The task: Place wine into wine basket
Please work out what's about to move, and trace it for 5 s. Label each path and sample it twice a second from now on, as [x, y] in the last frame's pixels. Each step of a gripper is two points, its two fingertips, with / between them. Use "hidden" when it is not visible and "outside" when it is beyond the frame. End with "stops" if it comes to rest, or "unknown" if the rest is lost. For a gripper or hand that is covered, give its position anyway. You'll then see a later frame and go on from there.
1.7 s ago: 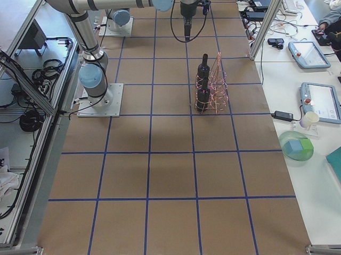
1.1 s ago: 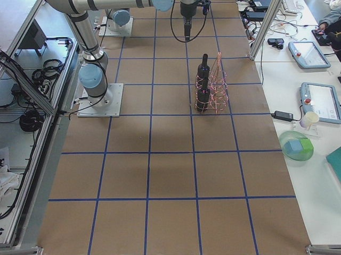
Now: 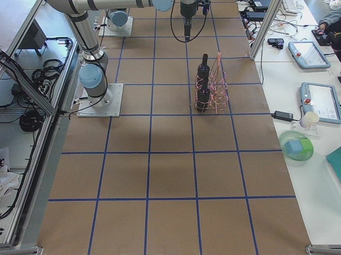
dark wine bottle: hidden hidden [188, 20] [180, 27] [172, 33] [169, 34] [167, 34] stops
robot's left gripper: outside outside [187, 5]/[188, 7] [178, 15]/[179, 17] [172, 19]/[172, 22] [168, 20]/[168, 23] [166, 21]/[166, 23] [165, 20]/[165, 23] [166, 21]/[166, 23] [165, 22]/[165, 25] [166, 18]/[166, 24]

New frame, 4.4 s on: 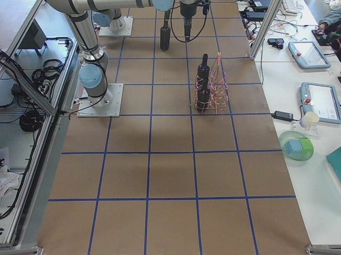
robot's left gripper: [165, 22]/[165, 24] [165, 20]/[165, 25] [170, 5]/[170, 12] outside outside outside outside stops
robot's right gripper: [188, 30]/[188, 40] [188, 29]/[188, 40] [188, 29]/[187, 40] [188, 30]/[187, 41] [188, 30]/[187, 41] [186, 23]/[184, 33] [180, 16]/[179, 25] [170, 12]/[168, 20] [167, 17]/[164, 24] [165, 19]/[164, 25] [164, 22]/[163, 25]

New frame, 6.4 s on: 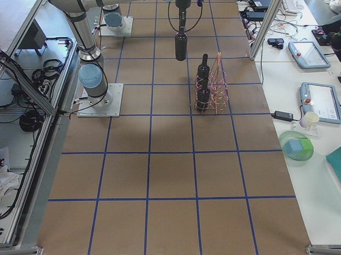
dark wine bottle: [181, 44] [190, 57] [200, 62] [208, 66] [208, 71] [207, 75] [206, 78] [206, 82] [204, 84] stops
robot's right gripper: [181, 28]/[182, 31] [190, 40]/[191, 43] [202, 44]/[204, 48] [210, 49]/[211, 53] [209, 54]/[211, 58] [209, 56]/[211, 60] [208, 60]/[210, 63] [208, 63]/[210, 67] [207, 61]/[210, 67] [202, 47]/[207, 57] [187, 30]/[189, 40]

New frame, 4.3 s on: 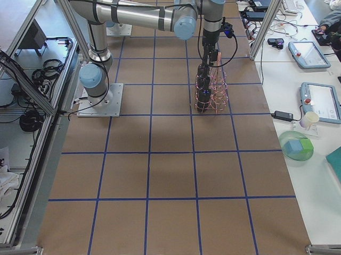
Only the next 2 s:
robot's right gripper: [205, 55]/[211, 64] [194, 38]/[198, 48] [183, 26]/[185, 36] [183, 23]/[183, 34] [182, 23]/[182, 33]

